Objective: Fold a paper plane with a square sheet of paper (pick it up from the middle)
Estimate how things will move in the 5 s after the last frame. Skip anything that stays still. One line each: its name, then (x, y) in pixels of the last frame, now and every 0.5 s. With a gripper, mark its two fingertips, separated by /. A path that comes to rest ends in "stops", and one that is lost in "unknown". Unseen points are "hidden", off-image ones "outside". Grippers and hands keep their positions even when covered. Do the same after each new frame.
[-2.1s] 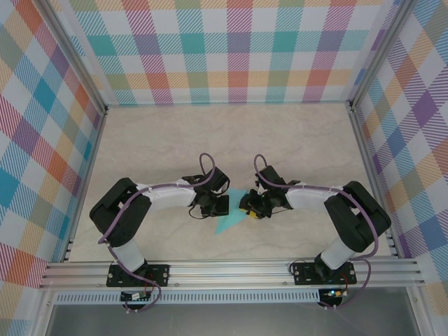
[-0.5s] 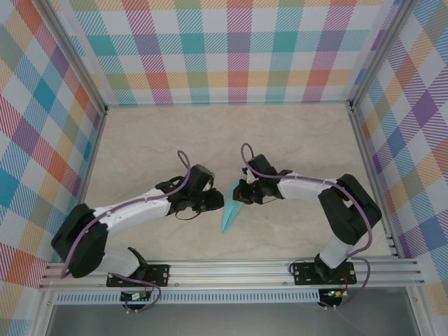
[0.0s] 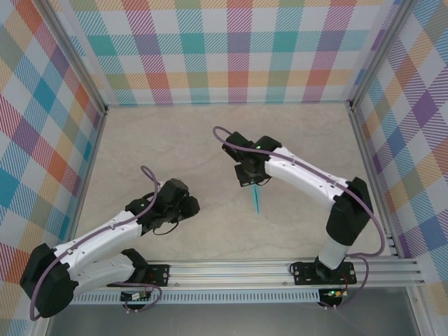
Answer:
turquoise folded paper: (255, 192) (244, 207) (233, 208) (230, 207) (231, 209) (233, 209) stops
robot's left gripper: (188, 209)/(196, 206) (183, 211)/(192, 207) (182, 212)/(192, 208) (193, 217)/(203, 213) (197, 216)/(207, 212) (199, 216)/(209, 212) (202, 215)/(212, 211) (206, 215)/(216, 210) (213, 213)/(224, 207) (224, 213)/(232, 210) (230, 211)/(232, 210)
robot's right gripper: (252, 177)/(253, 177) (237, 199)/(240, 197) (208, 205)/(228, 200) (232, 199)/(243, 200) (238, 201)/(240, 201) (246, 196)/(254, 199) (232, 216)/(234, 216) (238, 217)/(240, 217) (244, 221)/(246, 221) stops

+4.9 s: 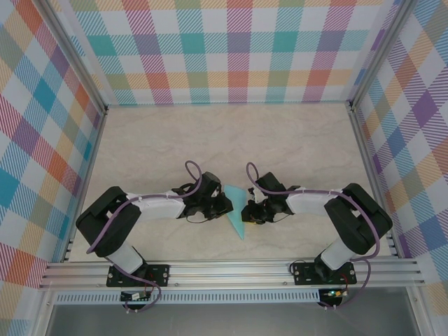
robot's right gripper: (242, 220)/(245, 221) (244, 219)/(254, 217) (238, 228)/(247, 219) (237, 230)/(245, 219) (231, 228)/(238, 216) (232, 228)/(238, 216) (230, 226)/(235, 217) (232, 222)/(235, 217) stops

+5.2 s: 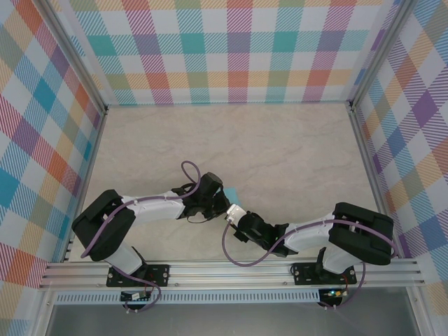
robot's left gripper: (228, 209)/(229, 208) (224, 211)/(230, 207) (211, 203)/(223, 196) (212, 205)/(223, 199) (219, 205)/(229, 199) (225, 206)/(235, 201) (220, 206)/(234, 197) (220, 206)/(233, 198) (227, 202)/(228, 202) stops

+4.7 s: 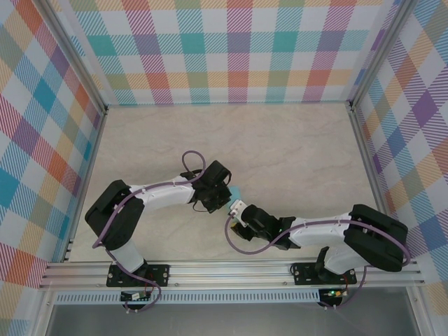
robot's left gripper: (226, 202)/(226, 201) (226, 201)/(226, 201) (225, 201)/(226, 201) (226, 201)/(226, 201) (216, 201)/(226, 195) (203, 202)/(212, 195) (217, 200)/(223, 195) (224, 200)/(230, 196) (232, 204)/(238, 201) stops

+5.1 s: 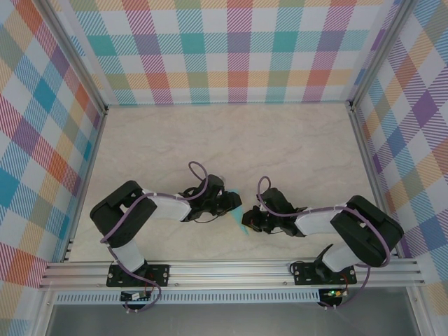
robot's right gripper: (241, 222)/(242, 223) (244, 223)/(248, 225) (243, 223)/(249, 226) (242, 225)/(245, 226) (242, 226)/(245, 227) (246, 232)/(247, 232) (247, 229)/(250, 230) (242, 227)/(245, 228) (243, 229)/(243, 230) (245, 232)/(247, 233) (248, 231)/(249, 232)

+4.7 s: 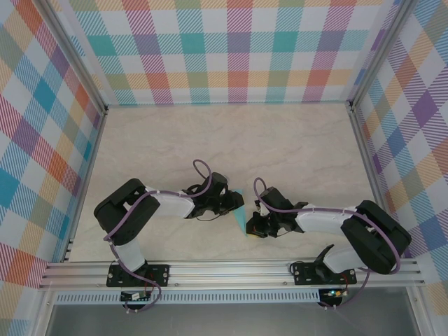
robot's right gripper: (246, 233)/(247, 233) (246, 227)/(247, 227) (239, 226)/(240, 226) (243, 230)/(243, 230) (240, 230)/(241, 230) (244, 235)/(245, 235) (241, 226)/(242, 226) (239, 223)/(240, 224) stops

